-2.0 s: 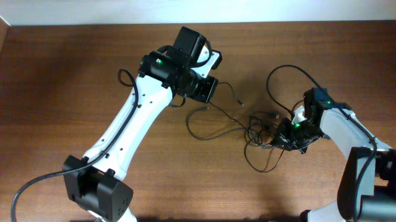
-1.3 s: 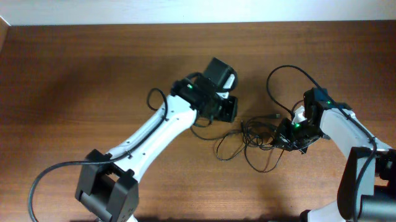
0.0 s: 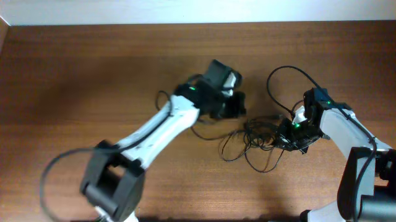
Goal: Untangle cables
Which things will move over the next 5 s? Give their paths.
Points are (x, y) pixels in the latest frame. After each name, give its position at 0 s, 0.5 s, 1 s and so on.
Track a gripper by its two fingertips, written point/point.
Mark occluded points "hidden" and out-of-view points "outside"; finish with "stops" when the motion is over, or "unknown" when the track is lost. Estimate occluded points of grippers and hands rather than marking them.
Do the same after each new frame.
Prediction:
thin black cable: (260, 137) (260, 137) (258, 140) (256, 142) (255, 143) (248, 138) (237, 129) (231, 120) (231, 117) (228, 132) (227, 124)
long black USB cable: (267, 138) (267, 139) (267, 141) (267, 142) (266, 142) (262, 141) (255, 141) (249, 139) (244, 136) (243, 136) (238, 130)
black USB cable: (240, 133) (240, 133) (239, 135) (239, 137) (239, 137) (233, 134) (223, 129) (215, 126) (209, 128) (208, 127) (214, 123)
robot's left gripper: (246, 116)/(246, 116) (197, 96)/(197, 96) (190, 106)/(199, 104) (192, 116)/(204, 115) (189, 115)/(202, 114) (189, 115)/(202, 114) (208, 123)/(221, 125) (218, 120)/(235, 119) (201, 134)/(222, 133) (212, 120)/(212, 120) (218, 83)/(218, 83)
robot's right gripper: (273, 145)/(273, 145) (265, 142)/(269, 144) (252, 134)/(261, 136) (240, 147)/(252, 147) (233, 145)/(247, 143) (245, 145)/(246, 145) (232, 116)/(233, 116) (233, 102)/(233, 102) (271, 80)/(271, 80) (309, 99)/(312, 101) (288, 115)/(305, 124)

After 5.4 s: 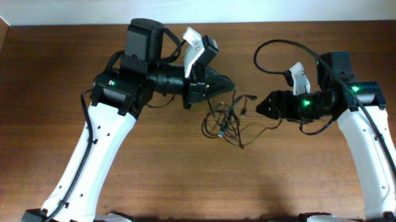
thin black cable: (226, 117) (225, 123) (227, 125) (230, 129) (229, 128) (222, 121) (215, 114) (219, 120) (219, 120) (218, 116) (217, 115)
long black USB cable: (234, 126) (234, 132) (235, 134) (238, 137) (237, 136) (231, 129) (224, 122) stops
black USB cable: (219, 120) (218, 127) (219, 129) (224, 133) (223, 132) (215, 125) (207, 118) stops
robot's left gripper: (231, 85)/(231, 85) (228, 91)/(228, 91) (235, 97)/(235, 97) (232, 98)/(232, 98) (218, 84)/(218, 84) (211, 80)/(211, 80) (219, 88)/(219, 88) (235, 96)/(235, 96) (236, 96)/(236, 96) (230, 94)/(230, 94) (229, 94)/(229, 94)
robot's right gripper: (258, 109)/(275, 112) (246, 100)/(258, 115) (241, 102)/(251, 115) (241, 113)/(242, 114) (244, 111)/(244, 111) (232, 128)/(246, 122) (234, 106)/(253, 113) (240, 102)/(256, 115) (229, 105)/(238, 115) (233, 119)/(234, 119) (225, 107)/(240, 116)

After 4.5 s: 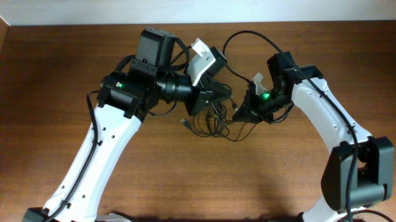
thin black cable: (218, 116) (217, 115) (221, 117) (226, 120) (240, 105) (250, 92) (265, 91) (285, 117) (353, 114) (369, 108) (355, 123)
long black USB cable: (224, 125) (224, 125) (231, 126) (238, 127) (243, 121) (254, 122) (260, 121) stops
black USB cable: (208, 121) (207, 121) (211, 125) (215, 128) (224, 127) (230, 125) (231, 125) (233, 121) stops
robot's left gripper: (230, 94)/(230, 94) (229, 94)/(229, 94) (229, 101)/(229, 101) (202, 107)/(221, 123) (183, 111)/(210, 121) (198, 134)/(214, 150) (191, 116)/(213, 129) (171, 110)/(197, 113) stops
robot's right gripper: (233, 119)/(234, 119) (225, 107)/(240, 116) (216, 116)/(221, 118) (231, 103)/(231, 103) (244, 78)/(244, 78) (257, 62)/(257, 62) (276, 68)/(276, 68) (314, 78)/(314, 78) outside outside outside

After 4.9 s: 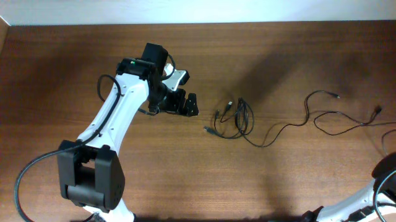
thin black cable: (362, 123) (328, 123) (266, 102) (293, 97) (319, 92) (311, 88) stops
long black USB cable: (260, 121) (257, 122) (235, 122) (227, 121) (218, 120) (217, 120) stops
black USB cable: (233, 121) (233, 121) (224, 125) (214, 129) (204, 134) (202, 134) (202, 134) (202, 134) (200, 132) (198, 130) (198, 127)
robot's left gripper: (172, 110)/(197, 113) (172, 110)/(197, 113) (172, 110)/(197, 113) (172, 110)/(197, 113) (171, 110)/(197, 113) (172, 110)/(197, 113) (172, 108)/(197, 111) (160, 112)/(160, 112) (145, 117)/(147, 116) (171, 117)/(179, 115) (190, 121)/(195, 121)
robot's right gripper: outside (325, 112)/(325, 112) (236, 113)/(236, 113) (233, 107)/(233, 107) (352, 52)/(355, 53) (331, 63)/(360, 76) (297, 92)/(314, 98) (237, 110)/(254, 110) (199, 134)/(201, 133) (200, 115)/(200, 115) (199, 115)/(199, 115)

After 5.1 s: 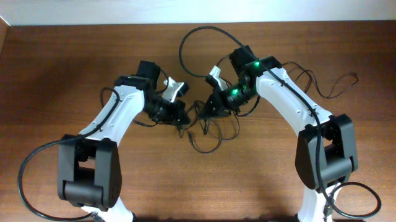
long black USB cable: (213, 120) (204, 100) (197, 104) (167, 117) (170, 117) (178, 120) (178, 120) (182, 123) (188, 136) (197, 140) (192, 139)
black USB cable: (198, 126) (178, 105) (161, 108) (140, 118) (150, 118) (155, 121) (155, 121) (155, 124) (157, 134) (162, 131) (172, 129)
robot's left gripper: (190, 122)/(190, 122) (136, 99)/(136, 99) (99, 95)/(99, 95) (92, 95)/(92, 95) (114, 95)/(114, 95) (129, 101)/(129, 101) (129, 103)/(129, 103) (126, 104)/(126, 104) (101, 108)/(101, 108) (113, 111)/(123, 101) (162, 127)/(176, 124)
robot's right gripper: (201, 116)/(201, 116) (229, 117)/(230, 117) (232, 112)/(247, 113) (210, 117)/(220, 118) (175, 125)/(180, 126) (164, 134)/(172, 130) (156, 144)/(166, 138) (171, 155)/(175, 152) (228, 160)/(234, 160) (238, 148)/(245, 148) (219, 139)/(233, 138)

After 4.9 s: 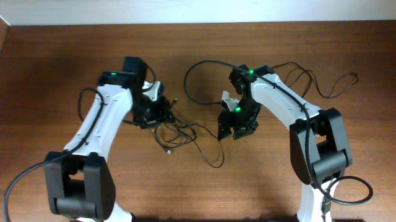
long black USB cable: (192, 139) (191, 140) (192, 131) (187, 125) (189, 120) (192, 113) (197, 108) (212, 111) (215, 119) (218, 121) (220, 122)
black USB cable: (172, 129) (174, 129) (183, 119) (187, 113) (187, 108) (188, 105) (189, 105) (196, 116) (200, 121) (205, 120) (207, 118)
robot's left gripper: (159, 125)/(173, 121) (165, 126)/(176, 123) (182, 118)/(182, 118) (182, 106)/(182, 106) (185, 110)/(185, 110) (188, 110)/(188, 110) (161, 111)/(161, 111) (152, 114)/(152, 114) (171, 111)/(171, 111) (197, 98)/(197, 98) (171, 96)/(171, 96)
robot's right gripper: (220, 139)/(233, 138) (218, 139)/(232, 138) (212, 138)/(226, 138) (199, 114)/(202, 116) (191, 106)/(195, 108) (193, 105)/(194, 107) (212, 97)/(212, 97) (250, 118)/(250, 118) (242, 133)/(242, 133) (245, 134)/(245, 134) (247, 136)/(248, 136)

